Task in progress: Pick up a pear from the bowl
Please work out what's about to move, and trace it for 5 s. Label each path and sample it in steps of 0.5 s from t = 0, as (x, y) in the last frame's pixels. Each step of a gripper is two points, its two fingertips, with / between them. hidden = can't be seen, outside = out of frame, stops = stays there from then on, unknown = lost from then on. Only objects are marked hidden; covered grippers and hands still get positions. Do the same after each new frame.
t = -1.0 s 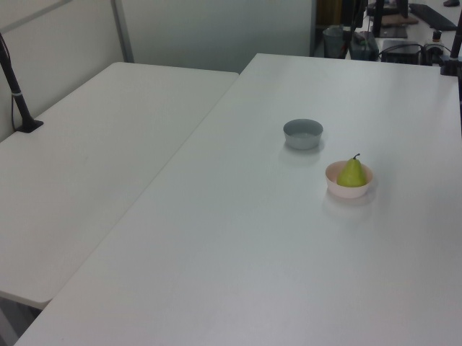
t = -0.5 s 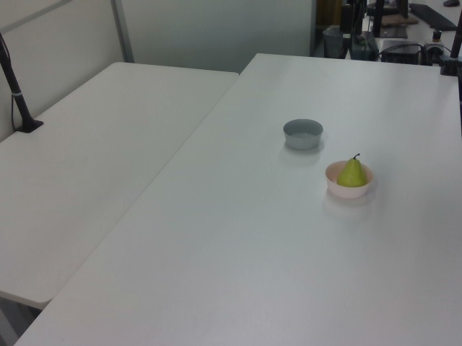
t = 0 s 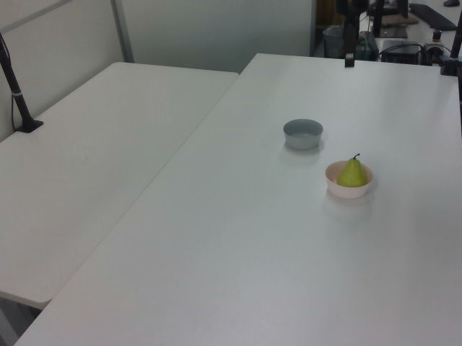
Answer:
green pear: (352, 175) (352, 175) (352, 175) (351, 176) (350, 176) (350, 163) (352, 146) (359, 126) (357, 132) stops
gripper: (352, 52)/(350, 66) (349, 110)/(354, 127) (351, 148)/(361, 169) (346, 162)/(356, 182) (346, 166)/(355, 182) (346, 157)/(355, 172) (350, 135)/(356, 150) (359, 115)/(359, 128) (359, 120)/(356, 132) (356, 126)/(352, 139) (348, 109)/(343, 126)

